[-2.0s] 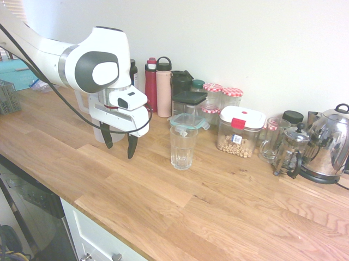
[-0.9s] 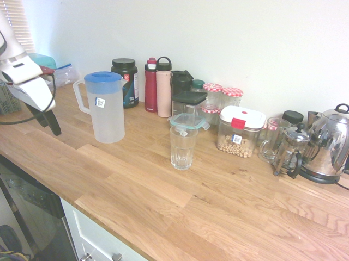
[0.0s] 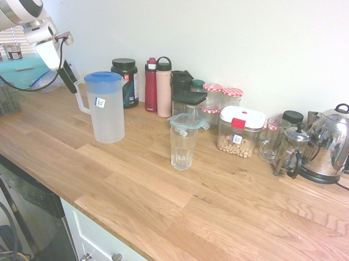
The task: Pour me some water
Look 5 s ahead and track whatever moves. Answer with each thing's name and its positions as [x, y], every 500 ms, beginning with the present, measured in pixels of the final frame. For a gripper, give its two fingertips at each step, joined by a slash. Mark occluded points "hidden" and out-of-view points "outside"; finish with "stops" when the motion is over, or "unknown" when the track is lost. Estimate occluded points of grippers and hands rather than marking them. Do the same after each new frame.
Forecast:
translucent pitcher with blue lid: [105, 107] [105, 107] [105, 107] [103, 107] [106, 104] [108, 100] [106, 101] [103, 119] [104, 136] [139, 152] [174, 166]
gripper: [74, 87]/[74, 80] [79, 89]/[81, 83] [83, 91]/[85, 85] [84, 89]/[85, 85] [86, 89]/[87, 88] [86, 91]/[86, 90] [85, 85]/[84, 85] [70, 93]/[69, 93] [87, 116]/[84, 116] [124, 135]/[121, 135] [165, 151]/[162, 151]

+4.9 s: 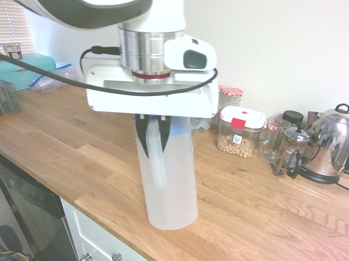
translucent pitcher with blue lid: [166, 167] [195, 163] [207, 155] [214, 148] [219, 140] [222, 139] [222, 135] [214, 143] [195, 140] [175, 136] [147, 98]
gripper: [152, 149]/[148, 149] [195, 147]/[191, 147] [210, 130]/[207, 130] [209, 121]/[207, 122] [211, 109]/[209, 109] [214, 106]/[212, 106] [216, 104]/[214, 104] [207, 124]/[204, 125] [192, 133]/[189, 133] [157, 130]/[155, 130] [120, 85]/[118, 84]

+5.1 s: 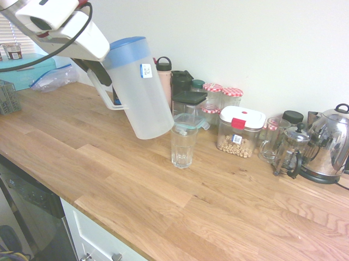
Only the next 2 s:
translucent pitcher with blue lid: [139, 88] [114, 99] [106, 106] [109, 103] [110, 104]
gripper: [109, 81]/[107, 81] [79, 90]/[77, 89] [86, 96]/[84, 96] [88, 95]/[87, 95] [89, 96]/[86, 95]

